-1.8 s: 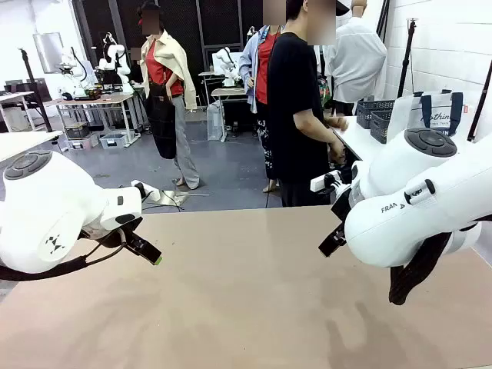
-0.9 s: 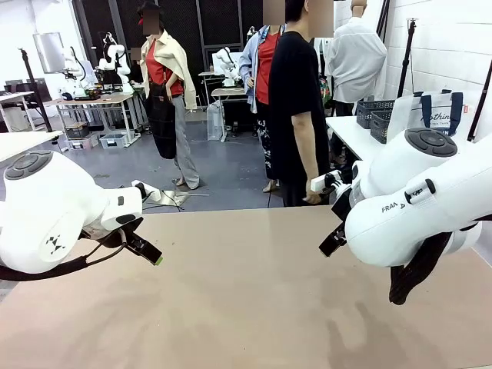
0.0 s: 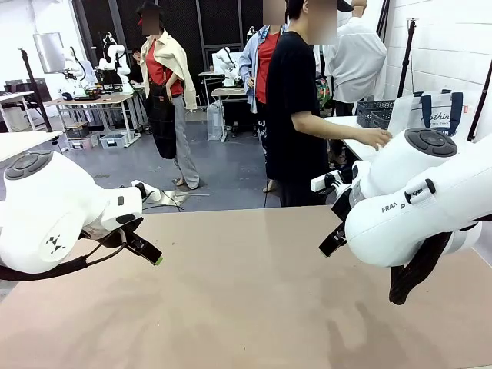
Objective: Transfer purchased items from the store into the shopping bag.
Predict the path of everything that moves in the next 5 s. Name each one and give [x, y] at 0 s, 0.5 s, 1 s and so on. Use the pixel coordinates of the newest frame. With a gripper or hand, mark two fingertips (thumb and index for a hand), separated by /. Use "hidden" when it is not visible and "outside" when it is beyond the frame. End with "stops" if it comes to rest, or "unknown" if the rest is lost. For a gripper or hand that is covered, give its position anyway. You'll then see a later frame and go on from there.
translucent shopping bag with navy handles: [425, 125] [424, 123] [383, 124] [345, 132] [303, 155] [276, 179] [261, 200] [246, 220] [243, 224] stops
hand on the left: [387, 133]/[391, 139] [389, 126]/[393, 133] [343, 122]/[351, 129] [303, 127]/[314, 133] [275, 139]/[280, 146] [257, 155]/[258, 165] [245, 175]/[244, 187] [232, 194]/[230, 209] [232, 188]/[229, 201] [234, 181]/[231, 192] outside
hand on the right: outside [330, 154]/[329, 165] outside outside [307, 161]/[304, 172] [299, 176]/[299, 188] [287, 201]/[290, 215] [275, 226]/[282, 242] [301, 200]/[307, 213] [323, 176]/[327, 186] [323, 174]/[327, 184]
robot's left gripper: [158, 263]/[134, 248] [158, 263]/[134, 248] [158, 263]/[134, 248] [158, 263]/[134, 248] [158, 263]/[134, 248] [158, 263]/[134, 248] [158, 263]/[134, 248] [158, 263]/[134, 248] [158, 263]/[134, 248] [160, 263]/[135, 248] [171, 240]/[145, 228]
robot's right gripper: [349, 235]/[324, 254] [349, 235]/[324, 254] [349, 235]/[323, 254] [349, 235]/[323, 254] [349, 235]/[323, 254] [349, 235]/[323, 254] [349, 235]/[323, 254] [349, 235]/[323, 254] [349, 235]/[323, 254] [348, 236]/[323, 254] [332, 221]/[302, 234]

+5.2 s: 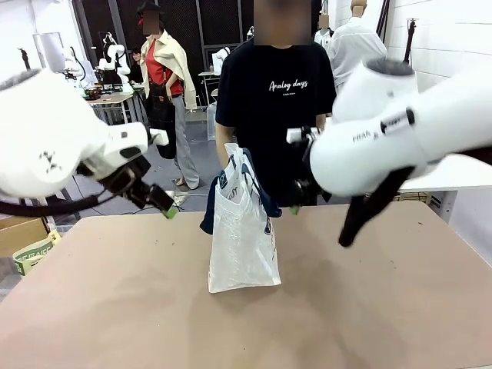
dark gray plastic basket: hidden [406, 126] [406, 126] [406, 126] [406, 126] [405, 126] [403, 126] [397, 123] [391, 124] [389, 135] [371, 159]
brown spiral notebook: hidden [401, 134] [401, 134] [401, 134] [401, 134] [401, 134] [399, 134] [392, 130] [385, 131] [380, 143] [361, 166]
hand on the left: outside outside [330, 182]/[327, 194] [365, 139]/[367, 148] [387, 121]/[393, 131] [398, 119]/[406, 129] [397, 119]/[404, 129] [390, 113]/[404, 126] [376, 110]/[394, 128] [355, 117]/[367, 138] [327, 128]/[334, 149]
hand on the right: outside outside outside outside [368, 119]/[373, 123] [369, 127]/[375, 132] [368, 127]/[374, 132] [363, 118]/[370, 122] [357, 110]/[364, 114] [353, 113]/[359, 118] [346, 131]/[353, 142]
robot's left gripper: [172, 218]/[146, 208] [189, 173]/[162, 168] [195, 171]/[168, 166] [213, 166]/[183, 168] [224, 155]/[194, 164] [229, 165]/[201, 176] [230, 171]/[201, 182] [232, 171]/[204, 182] [240, 174]/[212, 184] [238, 179]/[215, 186] [229, 185]/[220, 188]
robot's right gripper: [324, 202]/[292, 212] [315, 155]/[281, 164] [314, 156]/[281, 165] [302, 145]/[267, 150] [283, 142]/[251, 145] [276, 144]/[244, 145] [270, 152]/[238, 152] [273, 161]/[242, 161] [275, 165]/[244, 165] [270, 168]/[245, 167] [260, 180]/[251, 180]

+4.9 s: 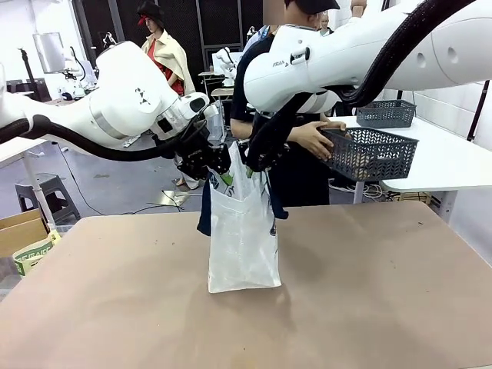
translucent shopping bag with navy handles: [243, 224] [240, 223] [244, 223] [256, 226] [259, 227] stops
dark gray plastic basket: [369, 154] [380, 179] [390, 209] [392, 231] [393, 237] [394, 239] stops
brown spiral notebook: [359, 161] [370, 185] [374, 210] [372, 232] [369, 230] [366, 222] [364, 214] [372, 200] [355, 151] [339, 148] [325, 154]
small black item with red tip: hidden hidden hidden [408, 244] [409, 245] [411, 247] [412, 248] [412, 248] [412, 250] [398, 244] [392, 236]
yellow tape measure: hidden hidden [394, 211] [394, 224] [393, 229] [393, 231] [393, 232] [393, 232] [393, 232] hidden hidden
hand on the left: [326, 124]/[334, 145] [333, 144]/[333, 164] [339, 161]/[337, 183] [337, 179]/[334, 203] [344, 179]/[339, 203] [354, 175]/[347, 197] [364, 170]/[354, 191] [348, 172]/[354, 190] [314, 138]/[314, 151] [306, 133]/[305, 145] [302, 136]/[300, 146]
hand on the right: [344, 127]/[350, 138] [357, 145]/[365, 157] [367, 165]/[375, 177] [366, 181]/[377, 194] [366, 186]/[379, 196] [368, 187]/[381, 194] [370, 188]/[384, 193] [411, 236]/[425, 245] [400, 246]/[417, 261] [383, 245]/[407, 258] [377, 237]/[405, 250]
robot's left gripper: [231, 184]/[219, 188] [216, 188]/[216, 188] [202, 187]/[202, 187] [205, 193]/[205, 193] [205, 197]/[205, 197] [201, 199]/[201, 199] stops
robot's right gripper: [261, 178]/[248, 177] [268, 183]/[267, 183] [290, 184]/[289, 184] [303, 182]/[303, 183] [310, 181]/[309, 181] [314, 180]/[314, 180] stops

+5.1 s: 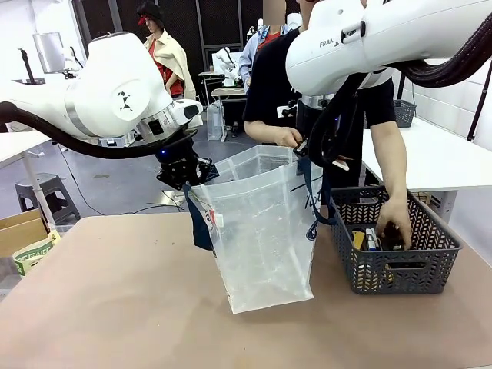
brown spiral notebook: [323, 155] [289, 148] [256, 141] [248, 159] [259, 218] [263, 244] [263, 244] [263, 244] [261, 246] [257, 246] [254, 246]
small black item with red tip: [392, 234] hidden hidden hidden hidden [258, 101] [261, 161] [268, 261] [281, 282] stops
hand on the left: [301, 137]/[298, 147] [273, 124]/[266, 135] [244, 111]/[234, 123] [236, 133]/[224, 144] [244, 153]/[228, 165] [247, 124]/[235, 135] [246, 103]/[240, 113] [245, 109]/[242, 119] [269, 129]/[271, 141] outside [369, 238]/[360, 250]
hand on the right: [378, 234]/[406, 248] outside outside outside outside [254, 91]/[241, 119] [243, 109]/[234, 132] [224, 138]/[222, 153] [283, 125]/[281, 137] [365, 217]/[387, 229] [376, 243]/[395, 252]

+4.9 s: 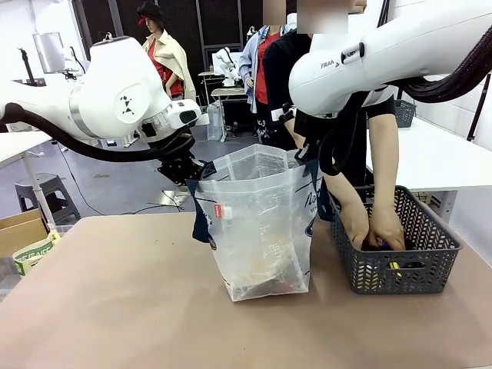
yellow utility knife: [357, 241] [365, 244] [374, 244] [340, 175] [266, 121] [249, 163] [250, 216] [253, 262] [254, 281] stops
white marker pen: [377, 241] [380, 227] [385, 198] [386, 150] hidden [258, 105] [258, 156] [258, 240] [255, 274] stops
slim yellow and black tool: [392, 261] [395, 254] [405, 229] [396, 178] [306, 136] [259, 144] [249, 191] [253, 258] [255, 284] stops
hand on the left: [367, 237]/[359, 250] [376, 243]/[365, 251] [384, 241]/[374, 250] [343, 171]/[338, 181] [272, 121]/[263, 135] [251, 116]/[236, 137] [249, 109]/[237, 129] [252, 94]/[247, 107] [278, 91]/[281, 100] [340, 169]/[341, 180] [377, 227]/[377, 238]
hand on the right: [374, 244]/[394, 254] [384, 237]/[399, 243] [396, 212]/[407, 219] [389, 163]/[396, 171] [310, 128]/[310, 137] [263, 126]/[264, 137] [244, 136]/[247, 150] [235, 149]/[238, 167] outside [383, 224]/[396, 233] [378, 226]/[389, 234]

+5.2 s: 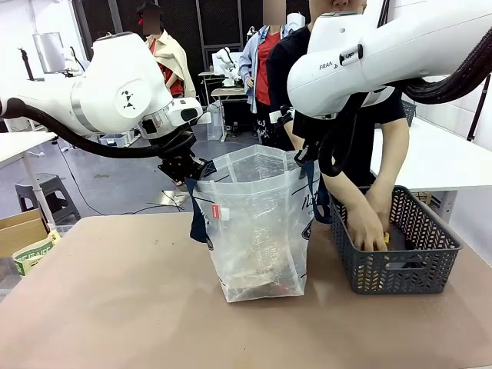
yellow tape measure: [380, 238] hidden hidden [374, 235] [367, 201] [359, 158] [248, 102] [247, 131] [246, 168] [265, 258] [265, 258]
black scissors: [411, 254] [411, 254] [414, 252] [417, 249] [415, 201] [412, 141] [265, 116] [249, 151] [256, 188] [258, 273] [258, 273]
hand on the left: [384, 240]/[385, 251] [383, 247]/[378, 260] [382, 238]/[376, 249] [382, 229]/[374, 237] [376, 198]/[372, 209] [368, 161]/[371, 176] [258, 91]/[251, 101] [259, 121]/[245, 135] [256, 161]/[234, 181] [254, 107]/[251, 115] [258, 168]/[254, 178]
hand on the right: [374, 227]/[384, 234] [404, 248]/[419, 248] [400, 237]/[422, 248] [395, 226]/[425, 248] [398, 186]/[421, 199] [402, 140]/[415, 138] [277, 108]/[273, 121] [252, 131]/[257, 149] [251, 151]/[259, 180] [258, 96]/[254, 115] [364, 194]/[371, 203]

